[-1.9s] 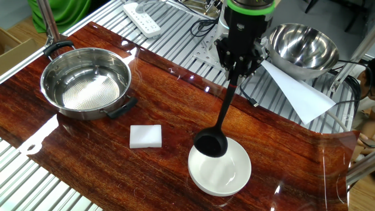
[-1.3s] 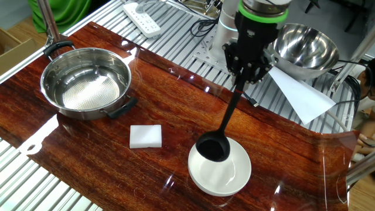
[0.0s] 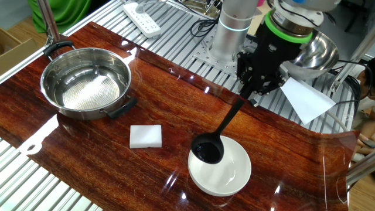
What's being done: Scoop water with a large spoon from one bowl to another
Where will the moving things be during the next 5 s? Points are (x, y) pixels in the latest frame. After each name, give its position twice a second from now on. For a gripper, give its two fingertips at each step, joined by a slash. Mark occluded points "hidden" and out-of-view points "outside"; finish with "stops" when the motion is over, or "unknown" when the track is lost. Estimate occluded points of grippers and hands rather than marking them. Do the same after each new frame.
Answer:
black ladle: (220, 129) (220, 128) (219, 126) (221, 125) (220, 124) (220, 123) (219, 122) stops
black robot gripper: (240, 93)/(250, 99) (240, 94)/(250, 100) (241, 94)/(251, 101) (244, 94)/(253, 102) (246, 95)/(254, 103) (247, 95)/(254, 103) (248, 95)/(255, 104) (249, 95)/(256, 104) (251, 96)/(257, 105) stops

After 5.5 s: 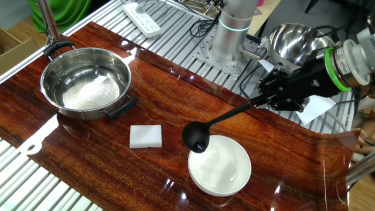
black ladle: (217, 120) (217, 120) (218, 120) (221, 124) (224, 127) (218, 125) (207, 125) (193, 128) (172, 135) (161, 140) (153, 147)
black robot gripper: (251, 98)/(256, 107) (251, 98)/(256, 108) (252, 98)/(257, 107) (250, 97)/(257, 105) (246, 97)/(255, 103) (236, 91)/(246, 96) (223, 88)/(234, 93) (207, 89)/(218, 94) (182, 94)/(193, 98) (169, 99)/(180, 103) (159, 107)/(171, 110)

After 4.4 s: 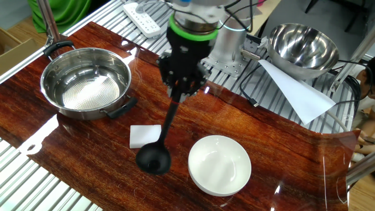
black ladle: (162, 138) (155, 145) (144, 153) (139, 158) (135, 164) stops
black robot gripper: (171, 97)/(182, 101) (162, 105)/(173, 108) (147, 113)/(159, 116) (142, 118)/(153, 121) (136, 123)/(147, 125) stops

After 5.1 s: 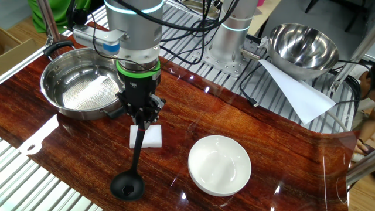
black ladle: (135, 165) (134, 164) (134, 164) (132, 161) (131, 163) (131, 164) (131, 163) (128, 167) (124, 170) (121, 172) (119, 171)
black robot gripper: (137, 126)/(147, 128) (137, 126)/(147, 128) (138, 126)/(147, 128) (138, 125)/(147, 127) (137, 126)/(146, 129) (137, 127)/(146, 130) (137, 126)/(146, 129) (134, 130)/(143, 133) (132, 131)/(141, 135) stops

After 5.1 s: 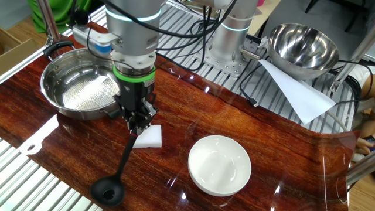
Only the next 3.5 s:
black robot gripper: (131, 131)/(139, 135) (131, 131)/(139, 135) (129, 127)/(141, 134) (124, 123)/(146, 135) (132, 123)/(144, 130) (139, 123)/(142, 124) (148, 115)/(152, 117) (152, 111)/(155, 113)

